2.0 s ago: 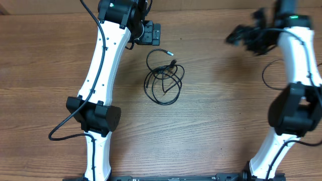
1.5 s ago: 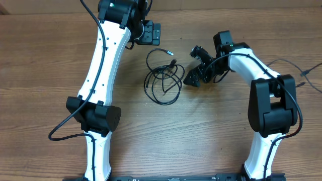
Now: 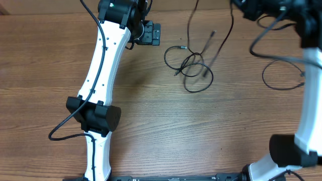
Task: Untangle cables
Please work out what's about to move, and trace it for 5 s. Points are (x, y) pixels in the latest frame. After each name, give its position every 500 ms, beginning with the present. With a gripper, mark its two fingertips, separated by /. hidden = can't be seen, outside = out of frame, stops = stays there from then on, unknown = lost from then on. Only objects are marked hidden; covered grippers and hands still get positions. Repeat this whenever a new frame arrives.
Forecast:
black cable with silver plug: (190, 68) (191, 71) (193, 72) stops
black USB cable with thick plug: (206, 38) (212, 25) (230, 18) (269, 18) (291, 26) (302, 41) (307, 46) stops
robot's right gripper: outside outside outside outside outside outside (304, 11)/(320, 25) (215, 37)/(233, 44) (202, 79)/(205, 79) (196, 75)/(203, 77) (192, 72)/(203, 76)

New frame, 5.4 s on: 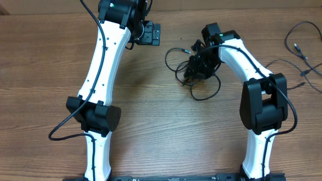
black cable with silver plug: (193, 74) (191, 62) (191, 49) (200, 54) (201, 54) (203, 31) (210, 23) (211, 23) (210, 23) (202, 29) (190, 39)
robot's left gripper: (130, 40)/(156, 40) (130, 40)/(156, 40) (130, 40)/(156, 40) (130, 40)/(156, 40) (137, 34)/(163, 33) (163, 35)/(178, 26) (185, 43)/(201, 21) (196, 38)/(208, 11) (202, 31)/(208, 11) (201, 19)/(201, 19) (185, 23)/(185, 23)
robot's right gripper: (187, 76)/(191, 77) (187, 60)/(187, 60) (197, 31)/(197, 31) (202, 36)/(202, 36) (204, 36)/(204, 36) (210, 5)/(210, 5) outside outside outside (214, 1)/(214, 2) (210, 21)/(234, 22)

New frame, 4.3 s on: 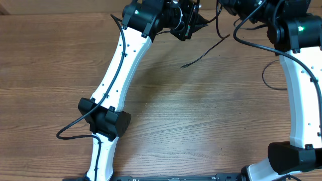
black cable with silver plug: (207, 24) (195, 34) (187, 45) (183, 56) (179, 65) (174, 65) (174, 61) (173, 55) (171, 49) (171, 48) (173, 45)
robot's left gripper: (206, 21)/(206, 21) (190, 16)/(190, 16) (181, 35)/(181, 35) (177, 49)/(177, 49) (179, 56)/(179, 56) (173, 52)/(174, 52) (177, 48)/(178, 48) (182, 40)/(182, 40) (170, 35)/(170, 35) (172, 35)/(172, 35) (174, 34)/(174, 34)
robot's right gripper: outside (211, 14)/(228, 22) (209, 34)/(230, 26) (184, 66)/(191, 44) (183, 64)/(187, 45) (184, 60)/(187, 48) (186, 54)/(186, 54) (186, 55)/(186, 55) (185, 57)/(186, 52) (182, 43)/(191, 30) (184, 39)/(187, 35)

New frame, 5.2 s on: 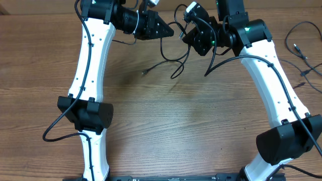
black cable with silver plug: (174, 44) (166, 51) (153, 53) (155, 57) (161, 62) (163, 65) (167, 66) (168, 62) (166, 56) (164, 56) (163, 59)
robot's left gripper: (173, 32)/(173, 32) (159, 25)/(159, 25) (152, 29)/(152, 29) (165, 32)/(165, 32) (166, 33)/(166, 33) (165, 33)/(165, 33) (167, 33)/(167, 33) (150, 35)/(150, 35) (143, 39)/(143, 39) (130, 44)/(130, 44) (134, 44)/(135, 43)
robot's right gripper: (185, 40)/(186, 38) (184, 58)/(185, 58) (176, 58)/(178, 52) (178, 49)/(187, 38) (177, 49)/(185, 41) (172, 50)/(178, 44) (174, 49)/(174, 49) (171, 50)/(171, 50) (175, 40)/(175, 40) (194, 30)/(194, 30) (197, 37)/(198, 32)

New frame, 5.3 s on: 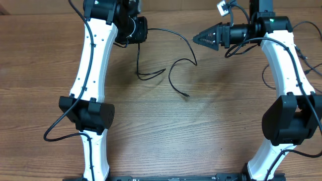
black cable with silver plug: (164, 60) (170, 69) (196, 51) (247, 34) (276, 48) (284, 61) stops
robot's left gripper: (144, 39)/(144, 39) (173, 47)/(173, 47) (165, 42)/(181, 55) (161, 41)/(179, 54) (155, 40)/(173, 54) (155, 40)/(173, 54) (155, 40)/(173, 54) (155, 40)/(173, 54) (155, 40)/(173, 54) (149, 40)/(169, 55) (140, 24)/(163, 45)
robot's right gripper: (195, 40)/(199, 35) (181, 51)/(186, 43) (192, 42)/(192, 42) (285, 8)/(285, 8) outside outside (296, 16)/(315, 29) (210, 23)/(231, 26) (200, 26)/(220, 27) stops

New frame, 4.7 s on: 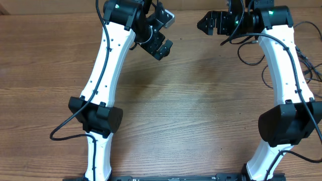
robot's left gripper: (149, 39)/(168, 53) (130, 34)/(154, 55) (105, 65)/(132, 82) (94, 88)/(122, 98) (90, 101)/(116, 104) (86, 106)/(113, 106) stops
robot's right gripper: (200, 26)/(220, 27) (200, 26)/(220, 27) (200, 26)/(220, 27) (200, 26)/(220, 27) (200, 26)/(220, 27) (200, 26)/(220, 27) (200, 26)/(220, 27) (200, 26)/(220, 27) (205, 24)/(229, 24) (204, 35)/(229, 32) (208, 77)/(232, 66)

